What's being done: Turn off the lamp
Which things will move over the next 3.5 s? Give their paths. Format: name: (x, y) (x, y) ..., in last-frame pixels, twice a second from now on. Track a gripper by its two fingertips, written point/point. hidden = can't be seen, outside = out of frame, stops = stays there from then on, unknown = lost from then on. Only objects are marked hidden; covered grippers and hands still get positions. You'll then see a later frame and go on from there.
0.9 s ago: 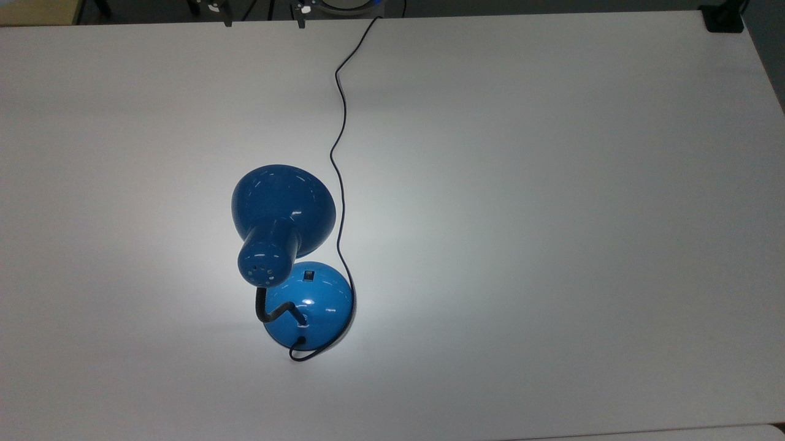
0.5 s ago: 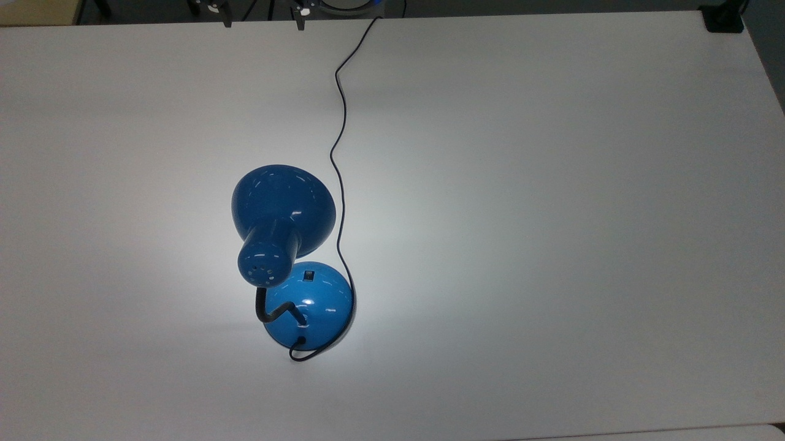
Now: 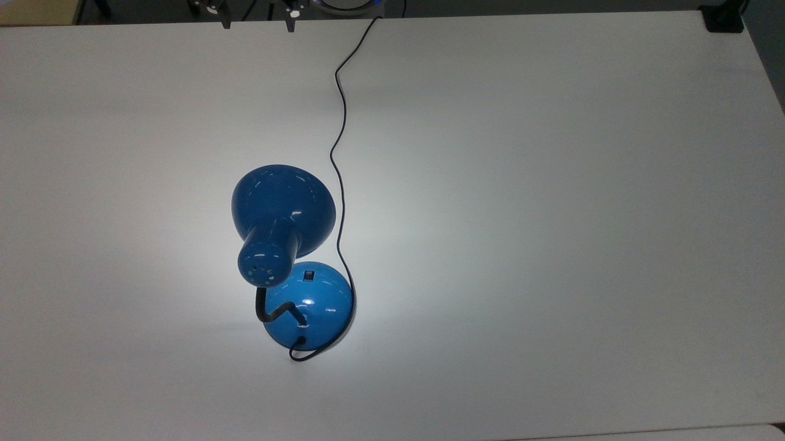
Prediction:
gripper: (232, 28)/(288, 30) (257, 54)/(258, 54) (272, 175)/(272, 175) (300, 248)/(300, 248) (305, 267)/(305, 268) (308, 273)/(308, 273) (313, 274)/(314, 274) (318, 273)/(319, 273)

